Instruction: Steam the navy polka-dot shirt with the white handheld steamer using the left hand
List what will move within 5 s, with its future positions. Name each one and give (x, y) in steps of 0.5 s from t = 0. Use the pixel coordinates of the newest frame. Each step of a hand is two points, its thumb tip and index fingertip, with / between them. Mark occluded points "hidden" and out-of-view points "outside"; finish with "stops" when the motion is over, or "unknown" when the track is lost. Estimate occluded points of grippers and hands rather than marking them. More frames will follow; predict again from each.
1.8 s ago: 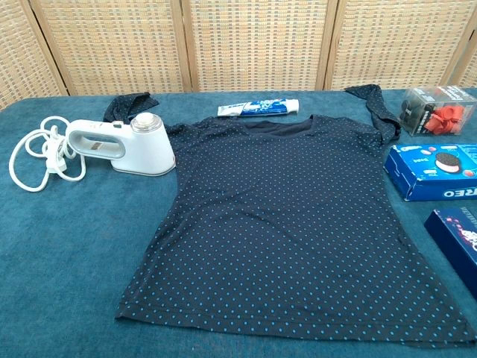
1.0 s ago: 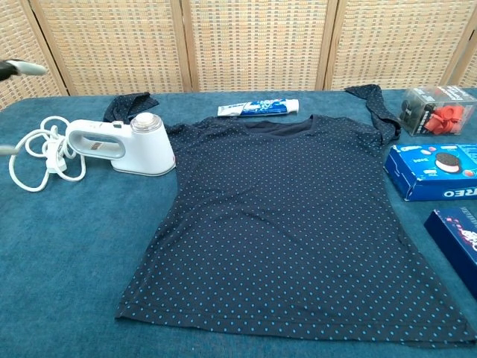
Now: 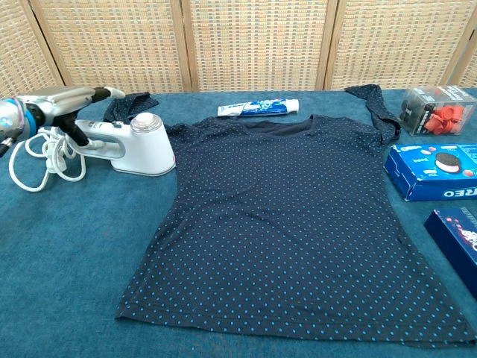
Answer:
white handheld steamer: (127, 145) (129, 143) (130, 142) (125, 139) (130, 122) (169, 116) (205, 131) (221, 146) (229, 157) (244, 178) (261, 204)
five-fingered robot hand: (103, 144)/(124, 95) (119, 143)/(139, 95) (122, 142)/(133, 112) (120, 139)/(125, 116) (124, 123)/(129, 98) (163, 115)/(169, 90) (199, 130)/(205, 106) (212, 148)/(219, 125) (220, 158)/(227, 135) (232, 176)/(243, 152) (244, 199)/(260, 174)

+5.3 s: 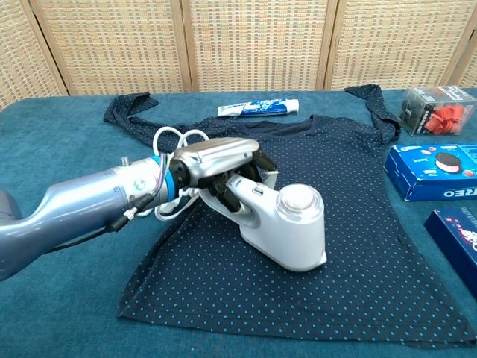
white handheld steamer: (271, 222) (276, 261) (252, 239) (230, 216) (250, 246) (248, 259) (220, 238) (212, 246) (203, 251) (168, 198) (122, 117)
five-fingered robot hand: (251, 214)/(269, 189) (252, 246)/(275, 222) (231, 226)/(253, 203) (213, 208)/(231, 183) (230, 234)/(250, 209) (226, 247)/(249, 221) (198, 230)/(220, 205) (189, 236)/(212, 212) (179, 239)/(203, 215) (150, 192)/(168, 165) (108, 117)/(120, 88)

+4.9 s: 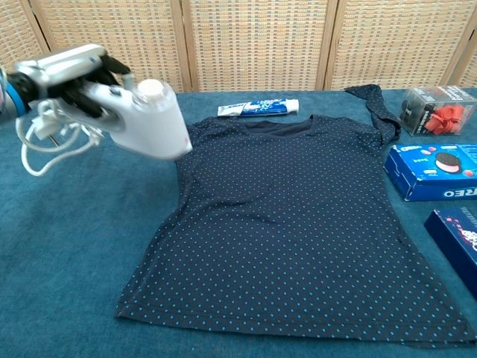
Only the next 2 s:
white handheld steamer: (130, 119) (70, 108) (75, 136) (81, 139) (81, 139)
five-fingered robot hand: (117, 119)/(130, 88) (53, 110)/(59, 87) (66, 136)/(71, 103) (72, 139)/(80, 75) (52, 131)/(60, 53)

